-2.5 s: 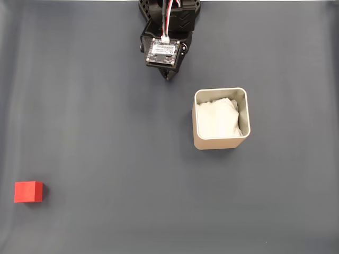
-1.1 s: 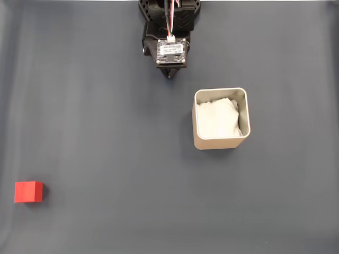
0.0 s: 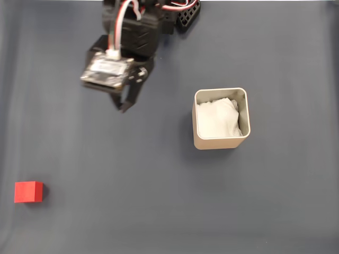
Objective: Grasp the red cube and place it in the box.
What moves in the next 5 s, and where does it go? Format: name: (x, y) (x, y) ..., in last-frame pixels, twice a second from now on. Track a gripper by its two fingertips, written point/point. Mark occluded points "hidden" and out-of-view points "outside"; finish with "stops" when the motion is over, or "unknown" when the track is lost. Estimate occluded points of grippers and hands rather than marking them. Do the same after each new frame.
black robot gripper: (120, 110)/(123, 112) (61, 128)/(65, 131) (29, 140)/(32, 143) (16, 149)/(27, 159) (3, 158)/(21, 174) (4, 165)/(31, 183) (6, 172)/(41, 191) (8, 179)/(51, 199) (14, 184)/(57, 204) (14, 184)/(56, 204) (13, 184)/(51, 202)

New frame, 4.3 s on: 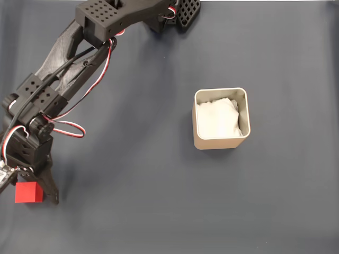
red cube: (29, 192) (29, 192) (24, 189) (22, 184) (41, 169) (82, 152) (122, 135) (165, 118) (191, 111) (208, 107) (217, 105)
black robot gripper: (14, 184)/(57, 204) (13, 184)/(56, 204) (13, 183)/(44, 200) (15, 179)/(38, 193) (34, 165)/(56, 176) (72, 149)/(96, 158) (111, 133)/(137, 140) (151, 120)/(178, 117) (177, 114)/(203, 107) (194, 112)/(220, 101) (203, 110)/(228, 99)

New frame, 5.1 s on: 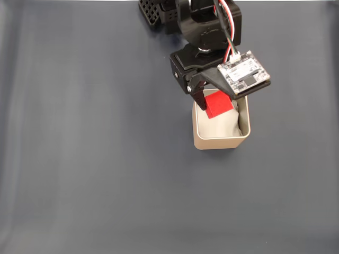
red cube: (218, 104) (217, 105) (218, 113) (219, 126) stops
black robot gripper: (204, 110)/(229, 98) (204, 110)/(229, 99) (204, 114)/(230, 99) (204, 121)/(233, 99) (202, 122)/(229, 102) (198, 123)/(211, 116) (180, 122)/(185, 122) (150, 111)/(155, 112) (152, 98)/(156, 99) (157, 89)/(161, 90) (159, 85)/(163, 86)

